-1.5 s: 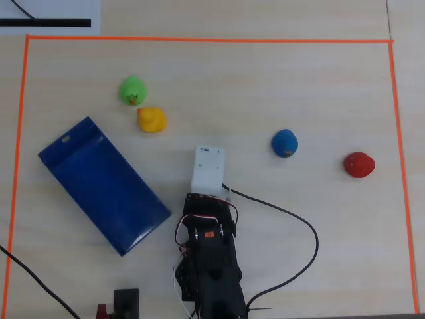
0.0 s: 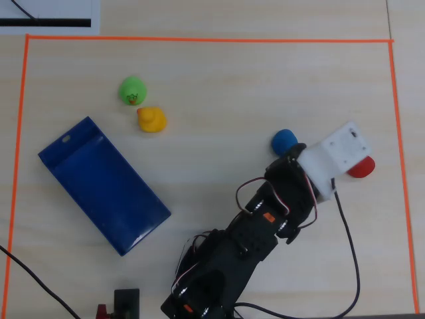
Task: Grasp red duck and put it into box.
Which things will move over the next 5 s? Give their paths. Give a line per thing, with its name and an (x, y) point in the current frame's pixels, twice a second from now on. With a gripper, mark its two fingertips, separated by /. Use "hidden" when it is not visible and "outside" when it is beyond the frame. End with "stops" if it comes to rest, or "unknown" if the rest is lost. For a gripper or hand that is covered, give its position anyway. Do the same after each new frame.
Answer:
red rubber duck: (359, 164) (359, 164) (359, 164) (359, 164) (359, 164) (359, 164) (359, 164) (366, 159) (373, 152) (330, 107) hidden
gripper: (308, 155)/(304, 150) (385, 178)/(374, 151) (399, 178)/(387, 149) (388, 171)/(375, 145) (388, 170)/(376, 144) (386, 167)/(373, 141) (379, 169)/(366, 145) (366, 173)/(358, 161) (371, 160)/(369, 156) (227, 99)/(223, 95) (116, 180)/(110, 179)

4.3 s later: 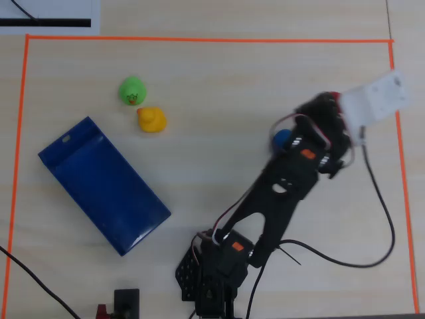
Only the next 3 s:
red rubber duck: (330, 107) hidden hidden (129, 209) stops
gripper: (327, 107)/(325, 102) (131, 154)/(126, 152) (119, 199)/(113, 199) (144, 151)/(112, 142) (203, 147)/(203, 147) (211, 186)/(211, 186) (211, 198)/(210, 198)

